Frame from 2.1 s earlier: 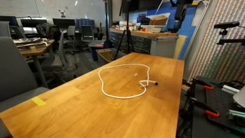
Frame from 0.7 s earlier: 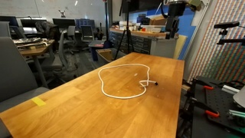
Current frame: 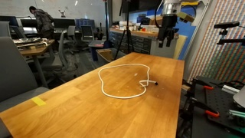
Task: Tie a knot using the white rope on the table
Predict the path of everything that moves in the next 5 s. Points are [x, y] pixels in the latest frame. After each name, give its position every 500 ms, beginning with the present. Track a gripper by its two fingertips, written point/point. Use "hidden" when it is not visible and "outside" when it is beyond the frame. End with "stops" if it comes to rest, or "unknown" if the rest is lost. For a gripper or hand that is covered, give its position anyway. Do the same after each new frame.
gripper: [168, 47]/[161, 48] [162, 53]/[155, 54] [163, 58]/[157, 61] [158, 69]/[158, 75] [145, 73]/[147, 80] [142, 77]/[143, 81] [141, 79]/[141, 80] [140, 75]/[141, 79] [143, 73]/[145, 81] [142, 76]/[143, 82] [143, 80]/[143, 81]

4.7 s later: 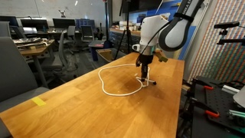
white rope: [125, 79] [126, 77] [132, 75] [137, 73] [140, 72] stops
gripper: [142, 78]/[143, 81] [146, 75]/[146, 75] [165, 53]/[164, 53] [178, 51]/[178, 52] [170, 51]/[167, 55] [163, 65]/[163, 71] [159, 74]/[161, 80] [151, 75]/[155, 83] [150, 77]/[158, 86] [145, 82]/[154, 92] [142, 84]/[145, 88]

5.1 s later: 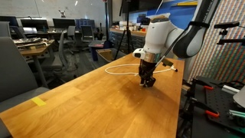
gripper: [142, 84]/[145, 88] [141, 83]/[141, 84] [130, 53]/[130, 54] [135, 56]/[135, 57] [125, 59]/[125, 59] [118, 65]/[118, 65] [116, 64]/[116, 66] [116, 60]/[116, 65] [119, 62]/[119, 67] [120, 63]/[121, 66] [120, 66]/[120, 66]

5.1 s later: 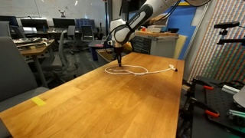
gripper: [120, 66]/[120, 66] [116, 64]/[116, 64] [120, 54]/[120, 54] [137, 61]/[137, 61] [133, 69]/[132, 70] [127, 64]/[127, 68] [123, 54]/[122, 59] [120, 61]/[119, 66] [117, 64]/[115, 69] [114, 69]/[112, 73] [109, 71]/[109, 72]

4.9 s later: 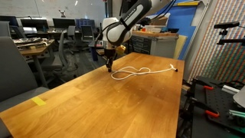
white rope: [137, 72] [132, 74] [120, 79] [105, 93] [102, 98] [106, 98] stops
gripper: [110, 71]/[110, 71] [96, 68]/[96, 69] [63, 77]/[64, 78] outside [5, 76]/[7, 78] [33, 68]/[40, 74] [43, 75]/[53, 84] [71, 89]/[84, 99] [73, 94]/[81, 105] [76, 98]/[84, 109] [84, 107]/[92, 119]

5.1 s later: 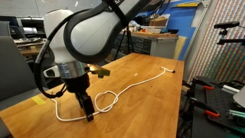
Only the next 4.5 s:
white rope: [106, 98] [106, 98] [104, 95] [91, 80] [79, 65] [78, 55] [100, 58] [108, 77] [110, 83] [110, 86]
gripper: [84, 107]/[91, 119] [84, 110]/[87, 117] [84, 113]/[85, 114] [67, 82]/[68, 84] [19, 4]/[21, 8] outside outside [110, 44]/[110, 46] [107, 69]/[108, 70] [110, 75]/[113, 81]

